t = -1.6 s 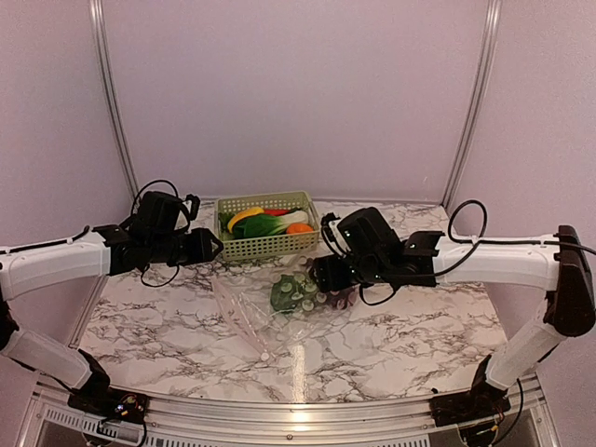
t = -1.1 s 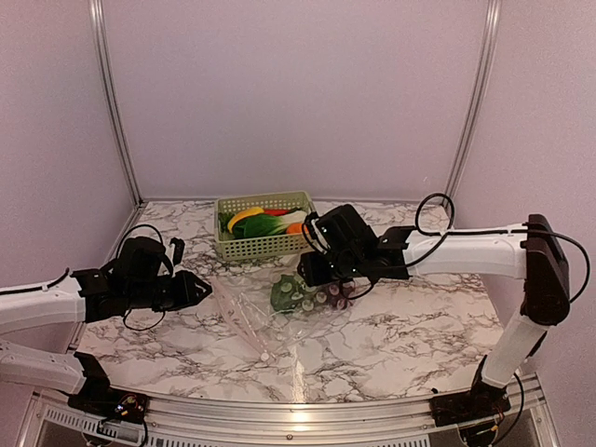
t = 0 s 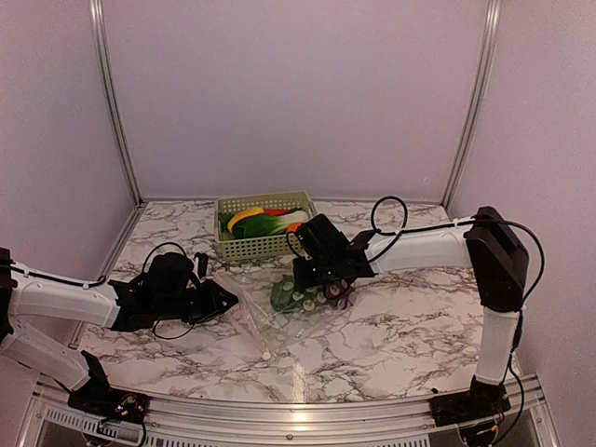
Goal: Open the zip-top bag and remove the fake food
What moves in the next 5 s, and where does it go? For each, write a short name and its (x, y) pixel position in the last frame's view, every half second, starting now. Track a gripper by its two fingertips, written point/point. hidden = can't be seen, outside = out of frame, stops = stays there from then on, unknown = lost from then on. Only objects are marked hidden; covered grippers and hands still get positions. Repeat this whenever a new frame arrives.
green bell pepper: (287, 294) (283, 297) (279, 300) (274, 305) (269, 310) (269, 311) (259, 314) (248, 315) (244, 313) (234, 313) (211, 306)
robot's left gripper: (233, 303)/(237, 300) (220, 310)/(225, 307) (231, 313)/(238, 310) (242, 312)/(255, 305) (244, 311)/(259, 303) (243, 315)/(261, 306) (240, 317)/(261, 307) (233, 316)/(259, 308) (234, 315)/(255, 311) (227, 310)/(249, 305) (198, 306)/(218, 301)
robot's right gripper: (301, 274)/(304, 274) (299, 279)/(304, 278) (291, 283)/(302, 280) (280, 296)/(298, 287) (288, 277)/(296, 274) (284, 303)/(291, 300) (269, 310)/(287, 304) (260, 316)/(280, 305) (259, 318)/(280, 307) (266, 317)/(288, 308) (265, 300)/(288, 292)

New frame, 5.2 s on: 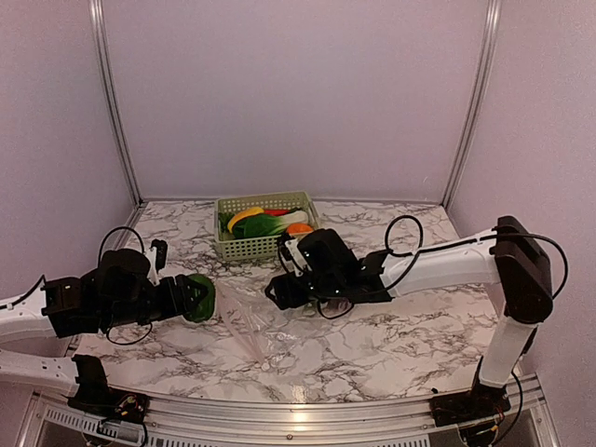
green bell pepper: (197, 298) (209, 233) (253, 197) (269, 195) (268, 199) (282, 205) stops
robot's left gripper: (187, 298)/(206, 291) (198, 234)/(219, 226) (244, 196)/(264, 189) (264, 196)/(282, 189) (254, 202)/(275, 192) (254, 200)/(275, 191) (227, 209)/(247, 200) (204, 270)/(215, 266) (211, 307)/(219, 303) (233, 317)/(238, 315) (249, 313)/(257, 309)
robot's right gripper: (267, 292)/(291, 284) (290, 260)/(318, 254) (332, 244)/(365, 242) (347, 242)/(380, 242) (348, 248)/(381, 247) (343, 254)/(376, 252) (331, 265)/(362, 261) (320, 265)/(347, 262) (331, 262)/(356, 261) (335, 265)/(359, 263) (334, 274)/(356, 272)

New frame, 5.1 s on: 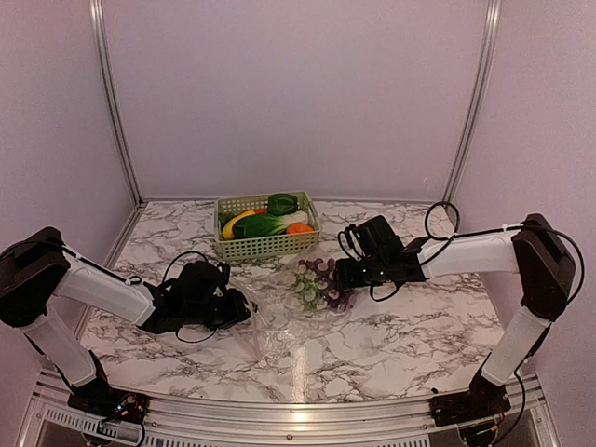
clear zip-top bag: (288, 306) (287, 306) (286, 306) (285, 306) (284, 304) (283, 300) (291, 300) (294, 301) (294, 301) (295, 298) (296, 295)
green grape bunch: (307, 288) (306, 288) (306, 288) (305, 287) (302, 289) (292, 298) (295, 300) stops
purple grape bunch: (332, 283) (332, 283) (332, 283) (330, 283) (324, 282) (309, 286) (321, 293) stops
robot's left gripper: (249, 312)/(258, 308) (241, 312)/(249, 308) (237, 309)/(245, 305) (237, 308)/(245, 305) (234, 308)/(242, 304) (230, 310)/(239, 306) (238, 308)/(248, 303) (225, 305)/(234, 299) (234, 307)/(243, 301) (248, 292)/(249, 292) (232, 287)/(233, 287)
robot's right gripper: (334, 276)/(356, 274) (336, 259)/(358, 258) (331, 266)/(345, 266) (337, 267)/(339, 267) (333, 264)/(333, 264) (329, 239)/(329, 239) (351, 269)/(351, 269) (352, 270)/(352, 270) (351, 271)/(351, 271) (352, 266)/(352, 266) (361, 259)/(361, 259)

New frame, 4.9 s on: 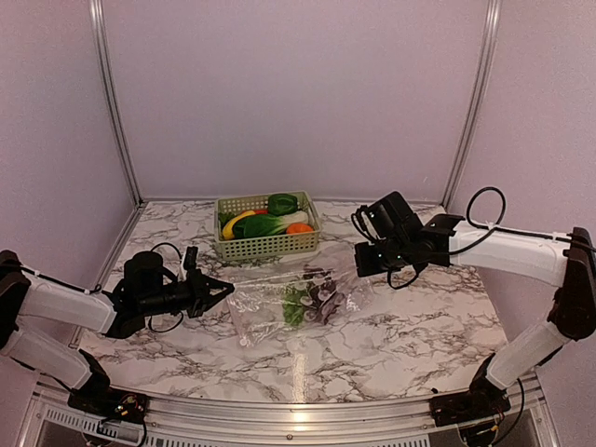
clear zip-top bag: (296, 295) (298, 297) (301, 303) (306, 306) (309, 306) (313, 306) (318, 306) (324, 307) (328, 307) (324, 307) (319, 307)
green grape bunch: (295, 304) (294, 306) (292, 307) (293, 308) (293, 308) (294, 307) (297, 306) (300, 312) (300, 314) (294, 314) (288, 314)
purple grape bunch: (322, 294) (322, 298) (323, 302) (327, 304) (328, 304) (328, 304) (330, 304) (332, 306) (332, 305) (328, 306) (325, 306)
robot's left gripper: (232, 288)/(232, 287) (233, 292)/(233, 292) (236, 295)/(239, 292) (217, 287)/(222, 283) (238, 299)/(242, 296) (265, 307)/(271, 304) (279, 306)/(292, 301) (286, 309)/(309, 309) (287, 305)/(310, 311) (285, 306)/(296, 309) (277, 308)/(287, 310)
robot's right gripper: (360, 261)/(360, 261) (343, 245)/(343, 245) (369, 281)/(369, 281) (368, 286)/(368, 286) (368, 287)/(368, 287) (367, 281)/(371, 281) (344, 271)/(358, 268) (347, 290)/(360, 287) stops

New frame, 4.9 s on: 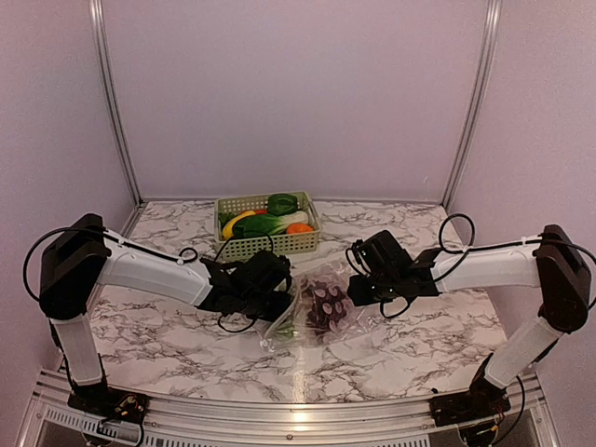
clear zip-top bag: (319, 307) (317, 307) (314, 307) (311, 306) (313, 306) (314, 306) (312, 307) (309, 310) stops
green grape bunch: (288, 314) (286, 312) (284, 310) (282, 307) (278, 304) (271, 306) (252, 316) (227, 314) (216, 265) (229, 234) (233, 228)
robot's left gripper: (279, 308)/(289, 310) (272, 309)/(280, 310) (275, 305)/(283, 306) (275, 302)/(283, 302) (276, 298)/(283, 297) (271, 301)/(278, 300) (250, 319)/(257, 319) (223, 317)/(230, 316) (210, 264)/(218, 262) (226, 214)/(234, 211) (229, 217)/(236, 216)
robot's right gripper: (349, 292)/(361, 291) (348, 294)/(363, 291) (354, 291)/(380, 288) (364, 312)/(372, 312) (377, 303)/(377, 303) (382, 300)/(382, 300) (382, 299)/(382, 299) (380, 298)/(380, 298) (378, 297)/(379, 297) (373, 299)/(374, 299) (380, 303)/(381, 303)

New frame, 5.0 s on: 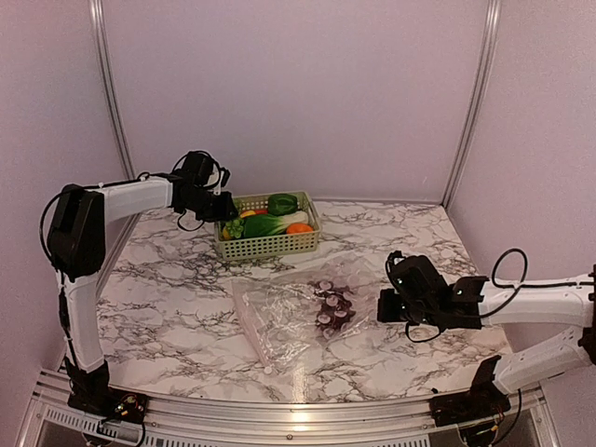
clear zip-top bag: (304, 309) (306, 309) (306, 309) (306, 309) (307, 310) (309, 310) (311, 314) (311, 320) (310, 323) (313, 323) (310, 328)
purple grape bunch: (332, 306) (335, 306) (335, 306) (335, 306) (336, 306) (336, 307) (332, 309) (318, 314) (312, 316) stops
robot's left gripper: (230, 215)/(237, 215) (222, 218)/(238, 217) (208, 199)/(229, 197) (196, 245)/(212, 243) (213, 302)/(221, 301) (243, 314)/(250, 313) (262, 313)/(270, 312) (271, 317)/(282, 316) (290, 326)/(305, 325) (293, 327)/(310, 329) (287, 339)/(298, 341)
robot's right gripper: (379, 302)/(380, 302) (383, 307)/(386, 307) (373, 303)/(398, 303) (368, 276)/(394, 276) (364, 272)/(376, 272) (362, 287)/(371, 286) (356, 301)/(365, 300) (335, 311)/(344, 309) (328, 313)/(339, 311) stops

